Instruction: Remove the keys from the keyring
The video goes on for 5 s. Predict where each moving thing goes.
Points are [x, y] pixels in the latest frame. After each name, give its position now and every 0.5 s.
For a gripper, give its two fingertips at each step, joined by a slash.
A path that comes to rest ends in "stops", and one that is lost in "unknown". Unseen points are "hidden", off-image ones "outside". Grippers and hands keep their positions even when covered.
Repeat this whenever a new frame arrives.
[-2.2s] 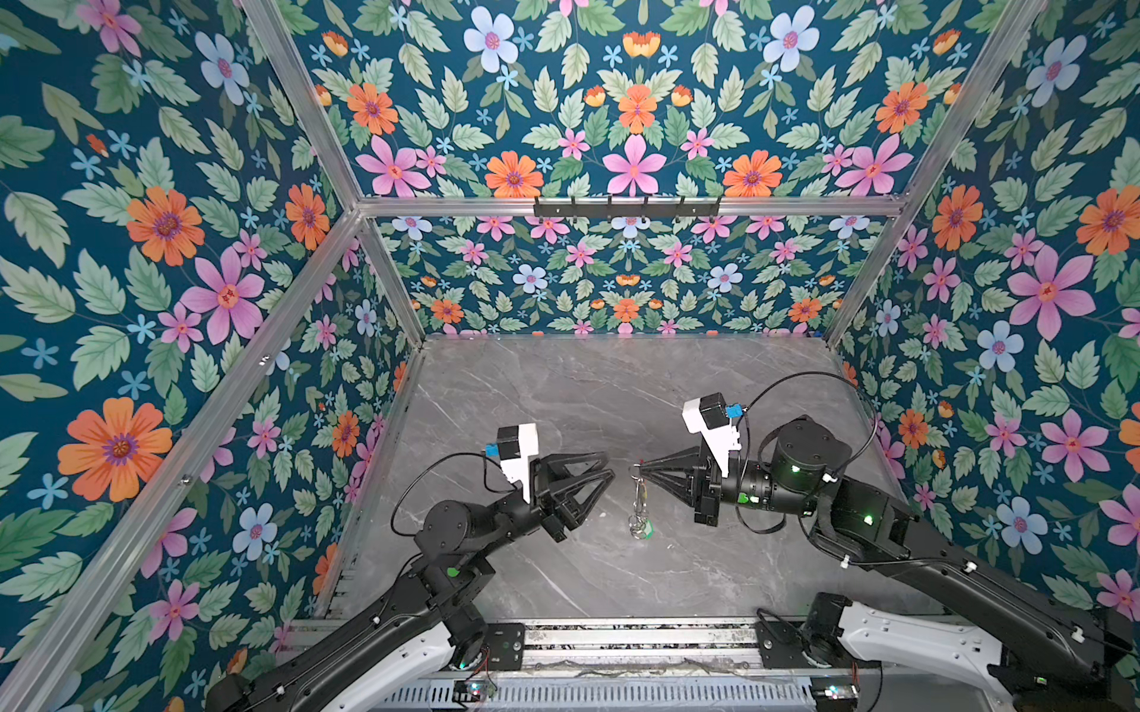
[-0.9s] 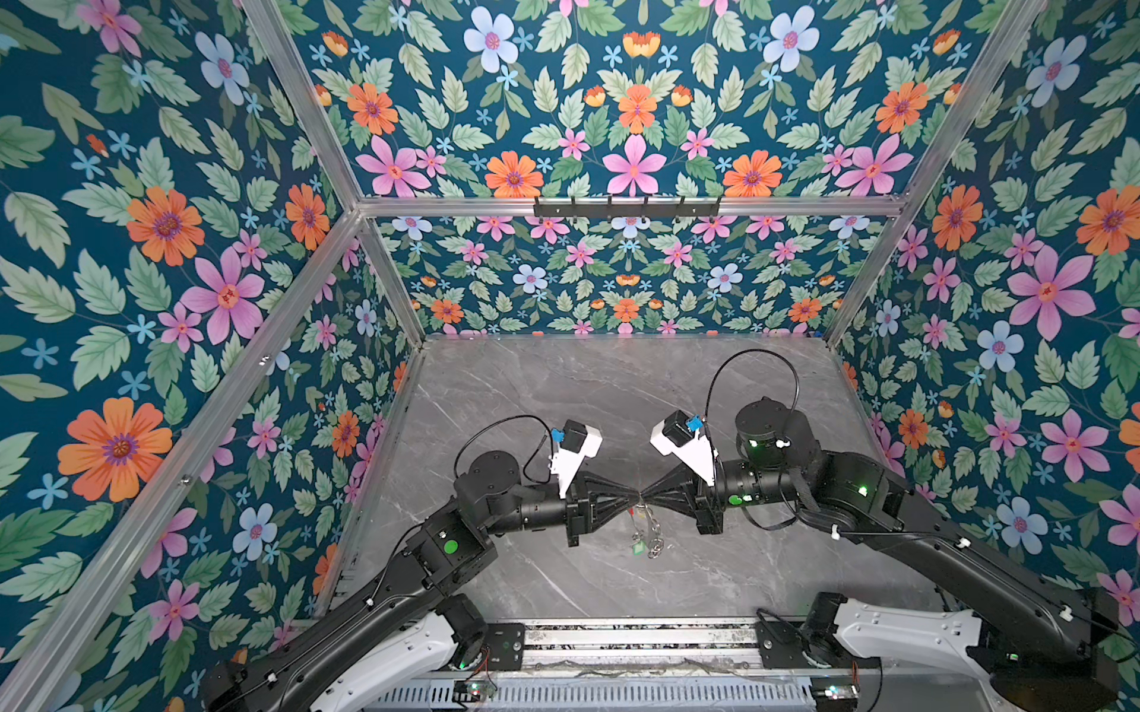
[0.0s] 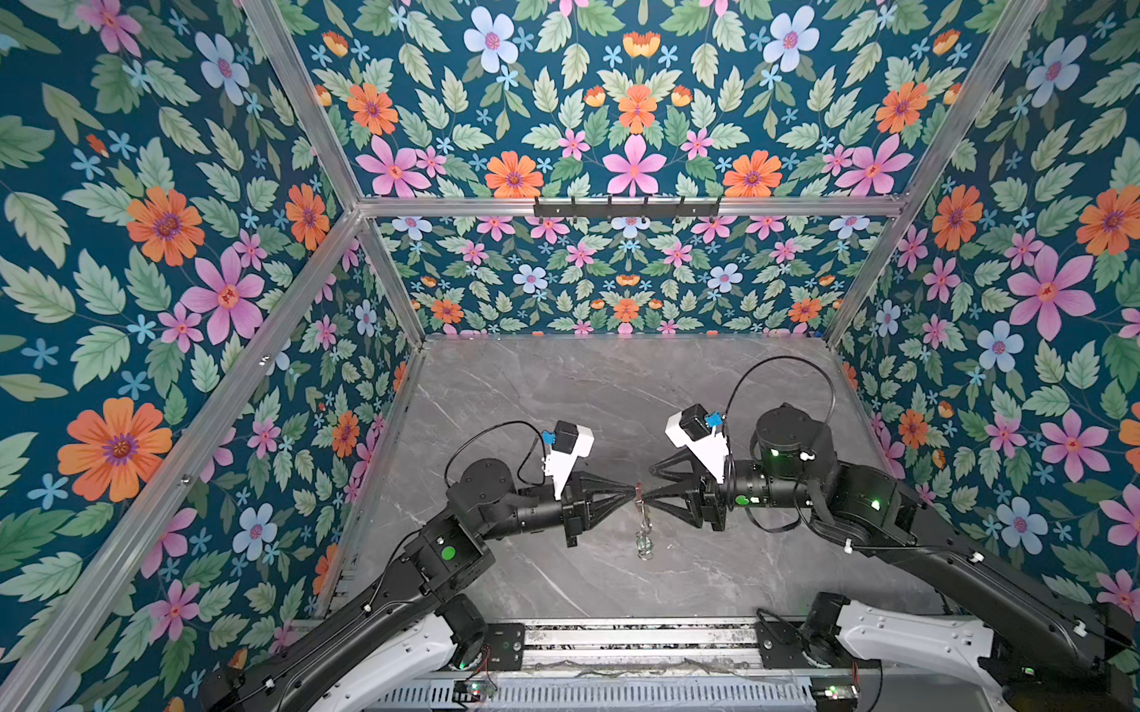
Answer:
large metal keyring: [643, 522] [634, 497] [629, 483] [623, 477] [623, 477] [621, 477] [618, 486] [634, 499] stops
red-capped key: [639, 491] [627, 476] [618, 468] [611, 461] [611, 459] [613, 459] [632, 461] [626, 480] [622, 487] [625, 486] [637, 493]
yellow-capped key: [641, 506] [633, 478] [628, 462] [627, 457] [629, 456] [629, 460] [627, 475] [622, 486] [628, 489] [629, 491] [639, 500]
green-capped key: [643, 548] [634, 525] [625, 514] [602, 519] [603, 516] [601, 515] [608, 505] [618, 524] [614, 530] [639, 523] [625, 525]
robot's left gripper: [635, 491]/[635, 491] [620, 449]/[620, 449] [625, 449]/[625, 449] [625, 447]/[625, 447] [625, 444]/[626, 444] [625, 443]/[625, 443] [621, 458]/[621, 458] [622, 470]/[623, 470] [622, 471]/[622, 471] [622, 472]/[622, 472] [612, 460]/[619, 482]
robot's right gripper: [644, 497]/[651, 472] [636, 486]/[651, 463] [629, 475]/[642, 457] [632, 468]/[633, 466] [634, 467]/[635, 465] [627, 470]/[629, 468] [633, 501]/[644, 476] [654, 468]/[660, 446] [635, 474]/[635, 464] stops

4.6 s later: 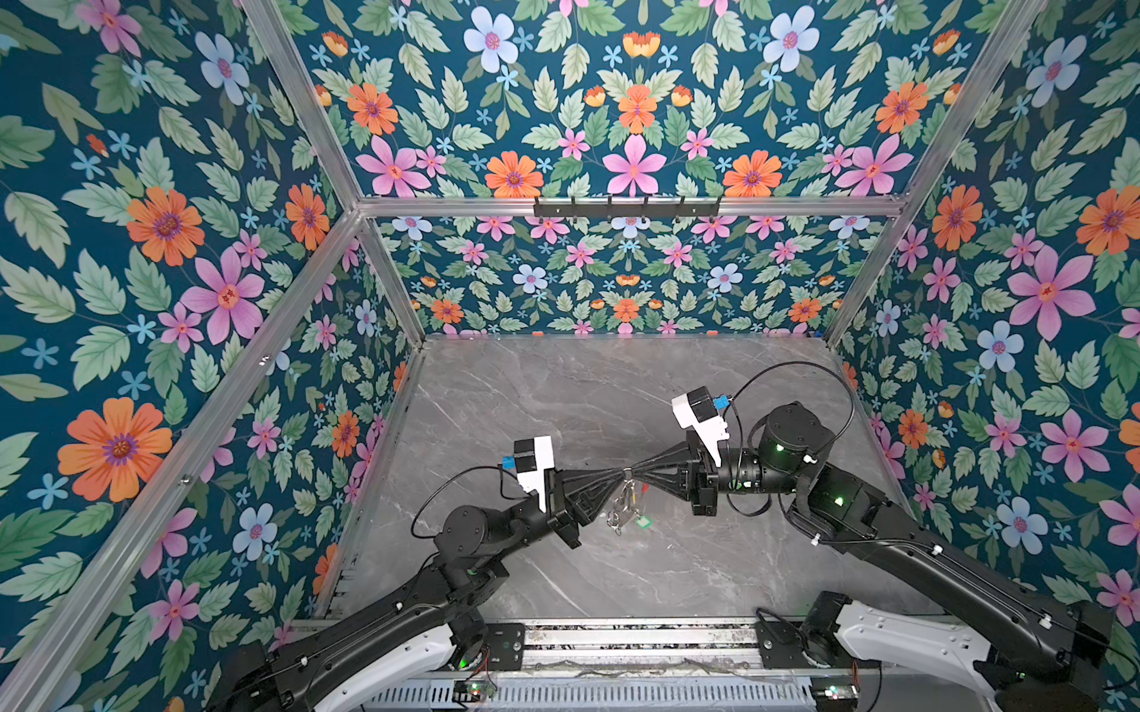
large metal keyring: [622, 500] [630, 504] [646, 509] [649, 514] [638, 515] [641, 517] [628, 509] [625, 502] [618, 495] [632, 502] [635, 507]
red-capped key: [625, 486] [638, 492] [641, 482] [642, 487] [643, 490] [643, 490] [633, 482] [633, 466] [632, 459] [629, 464] [631, 478]
yellow-capped key: [629, 491] [640, 500] [645, 496] [647, 503] [648, 509] [647, 509] [632, 493] stops
green-capped key: [643, 522] [625, 526] [646, 531] [651, 534] [633, 533] [635, 540] [632, 535] [638, 525] [615, 513] [631, 525] [639, 537]
robot's left gripper: [622, 471]/[622, 472] [610, 460]/[617, 482] [624, 468]/[633, 486] [637, 480]/[643, 492] [642, 490]/[644, 495] [643, 492]/[643, 492] [630, 478]/[630, 479] stops
robot's right gripper: [633, 472]/[633, 471] [641, 472]/[641, 471] [650, 476]/[650, 475] [649, 487]/[649, 486] [647, 487]/[647, 486] [646, 487]/[646, 486] [657, 485]/[665, 461] [634, 498]/[642, 472] [625, 492]/[633, 470] [629, 483]/[630, 481] [639, 491]/[639, 489]

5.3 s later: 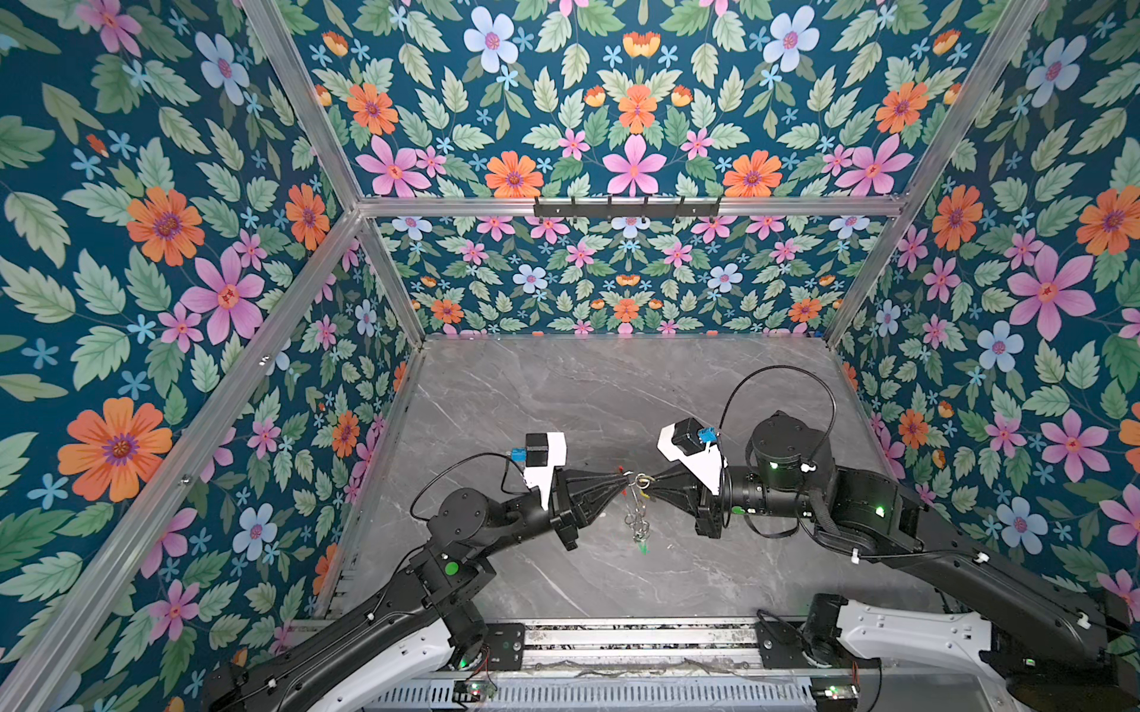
yellow-capped key: [641, 488] [643, 492] [641, 497] [638, 503] [632, 502] [626, 500] [628, 501] [624, 503] [622, 503] [627, 503] [643, 506]
green-capped key: [643, 545] [638, 548] [634, 549] [621, 548] [619, 542] [619, 535] [621, 538] [619, 542] [620, 542] [619, 537] [629, 533]
robot's left gripper: [628, 478]/[628, 479] [627, 487]/[627, 487] [630, 499]/[630, 499] [628, 500]/[628, 501] [624, 488]/[624, 489] [623, 482]/[623, 483] [618, 486]/[618, 487] [616, 486]/[616, 487] [614, 486]/[614, 487] [615, 484]/[615, 484] [610, 467]/[614, 498]
robot's right gripper: [644, 487]/[644, 485] [644, 482]/[645, 480] [643, 492]/[643, 490] [639, 497]/[640, 495] [633, 499]/[633, 497] [624, 499]/[624, 498] [643, 511]/[647, 484] [630, 490]/[633, 457] [624, 498]/[623, 482] [623, 489]/[623, 487] [640, 482]/[640, 481]

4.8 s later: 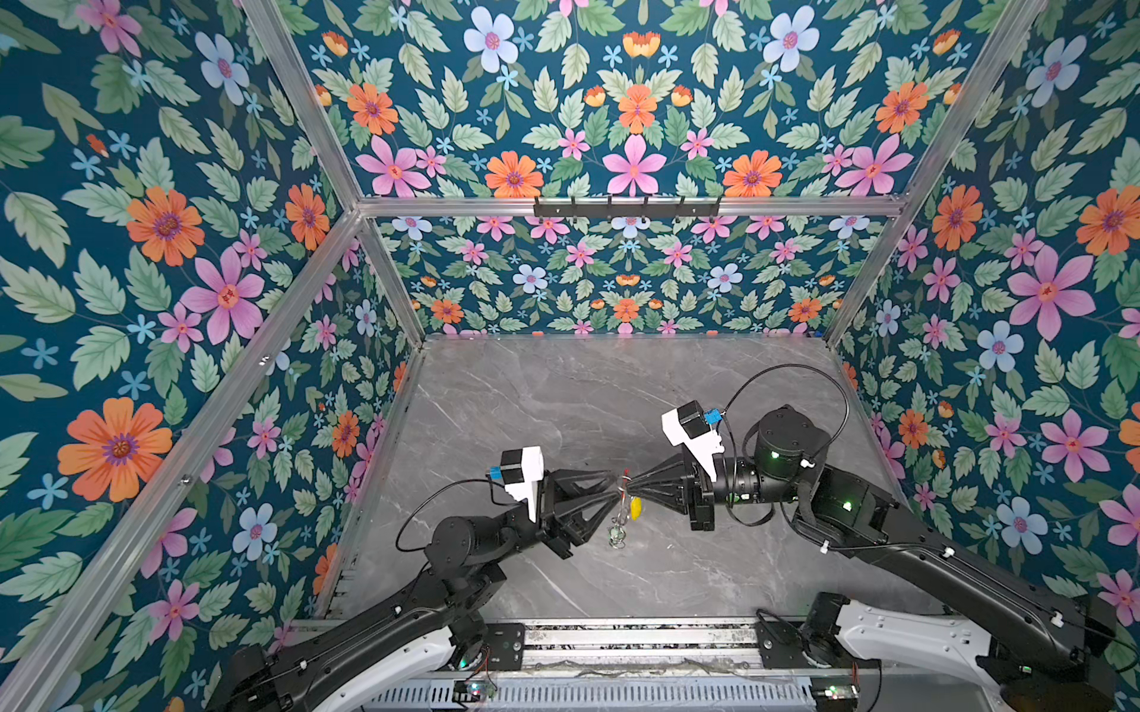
large metal keyring: [620, 513] [643, 513] [643, 529] [641, 534] [636, 527] [630, 519] [636, 522] [626, 521] stops
red-capped key: [623, 481] [648, 488] [650, 513] [647, 506] [636, 494] [626, 483] [625, 482] [628, 478] [623, 474] [615, 474] [613, 491]
yellow-capped key: [634, 506] [657, 507] [657, 522] [657, 525] [645, 515] [633, 506] [631, 504] [628, 502] [627, 499] [625, 499] [620, 505]
green-capped key: [615, 536] [650, 529] [634, 550] [634, 554] [627, 546] [620, 539] [638, 543] [623, 544] [625, 538] [610, 534] [601, 544]
robot's left gripper: [615, 473]/[617, 493] [622, 475]/[628, 499] [639, 494]/[643, 509] [645, 503]/[646, 507] [646, 507]/[647, 508] [627, 492]/[627, 492] [627, 489]/[627, 489] [625, 485]/[625, 486] [620, 482]/[620, 483] stops
robot's right gripper: [629, 485]/[629, 485] [651, 492]/[651, 491] [652, 505]/[652, 505] [651, 509]/[651, 508] [650, 507]/[650, 507] [654, 499]/[658, 473] [643, 500]/[647, 471] [630, 512]/[633, 484] [630, 495]/[630, 494] [618, 505]/[618, 504] [635, 512]/[639, 488]

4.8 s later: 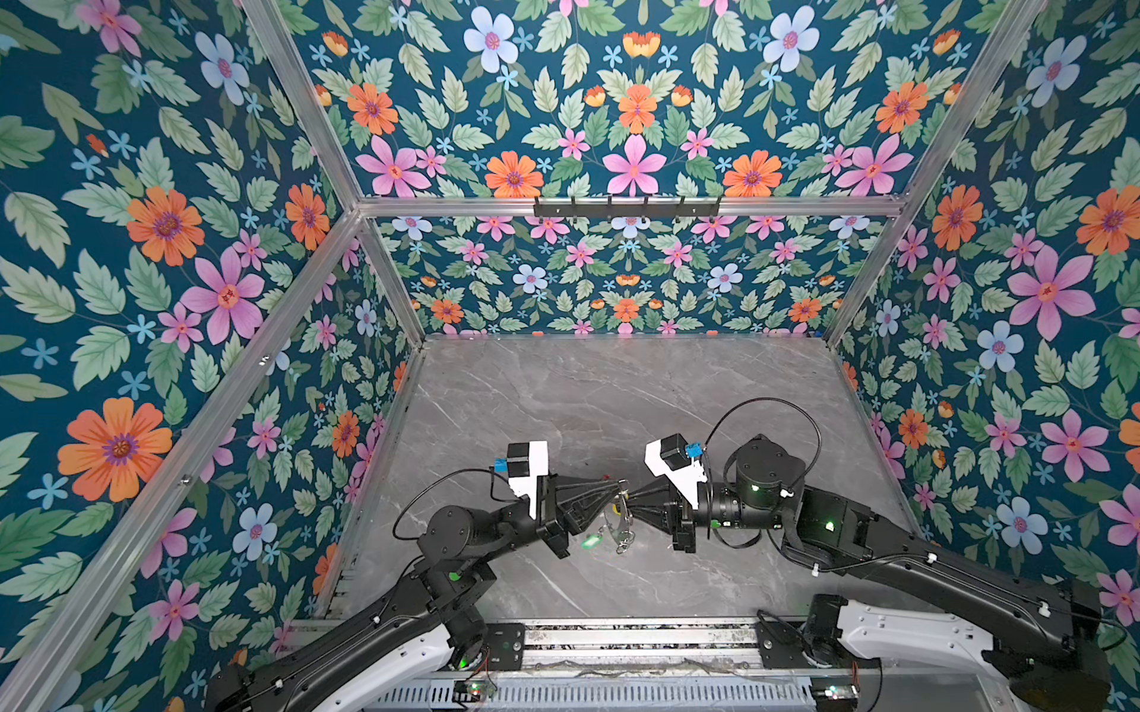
large metal keyring: [618, 518] [620, 525] [623, 514] [622, 516] [625, 520] [650, 525] [646, 536] [642, 537] [646, 532] [632, 521] [630, 519]
red-capped key: [613, 481] [613, 507] [611, 479] [611, 479] [623, 497] [651, 492] [646, 500] [644, 502] [637, 498] [624, 482] [626, 477]
yellow-capped key: [622, 504] [618, 507] [620, 502] [620, 502] [630, 505] [650, 512] [650, 520] [648, 522] [645, 521] [634, 505] [632, 502]
green-capped key: [591, 539] [616, 552] [629, 538] [622, 539] [610, 549] [646, 543] [643, 557] [635, 558] [646, 552] [621, 539] [626, 539]
robot's left gripper: [619, 484]/[619, 485] [616, 487]/[616, 487] [614, 486]/[614, 487] [616, 486]/[616, 486] [613, 474]/[618, 495] [631, 487]/[635, 508] [642, 502]/[645, 514] [645, 509]/[645, 511] [641, 506]/[641, 507] [629, 489]/[629, 490] [628, 487]/[629, 487]
robot's right gripper: [618, 507]/[618, 504] [645, 492]/[647, 465] [625, 498]/[623, 482] [623, 492]/[623, 486] [634, 487]/[634, 486] [651, 504]/[651, 503] [651, 508]/[651, 507] [648, 507]/[648, 506] [652, 500]/[655, 480] [646, 508]/[651, 481] [634, 513]/[638, 484]

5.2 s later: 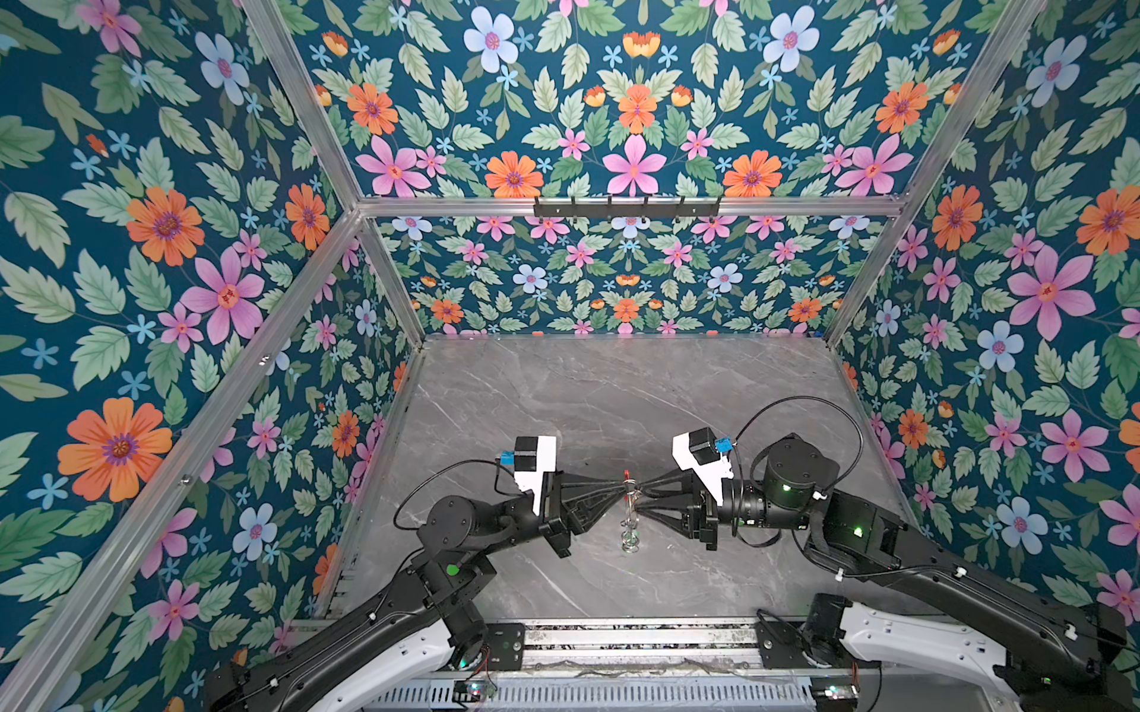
large metal keyring: [629, 518] [627, 519] [633, 521] [621, 515] [619, 522] [626, 520] [626, 516] [636, 527] [643, 526] [650, 525] [654, 525]
red-capped key: [627, 475] [626, 483] [621, 503] [615, 474] [624, 500] [628, 497] [634, 480] [632, 485] [639, 486] [645, 487] [648, 488]
green-capped key: [629, 539] [629, 543] [649, 546] [625, 538] [618, 549] [612, 549] [621, 542] [646, 540] [650, 543] stops
robot's left gripper: [626, 486]/[626, 487] [627, 488]/[627, 488] [626, 488]/[626, 489] [626, 483]/[626, 483] [629, 484]/[630, 484] [628, 486]/[628, 487] [627, 488]/[627, 488] [627, 487]/[627, 488] [626, 484]/[626, 485] [617, 478]/[622, 501] [639, 499]/[643, 514]
robot's right gripper: [635, 507]/[637, 491] [634, 510]/[638, 481] [632, 501]/[635, 485] [629, 501]/[629, 499] [621, 507]/[622, 505] [629, 514]/[630, 505] [658, 512]/[662, 482] [633, 490]/[633, 474] [630, 484]/[630, 483] [648, 482]/[648, 481] [648, 502]/[648, 501]

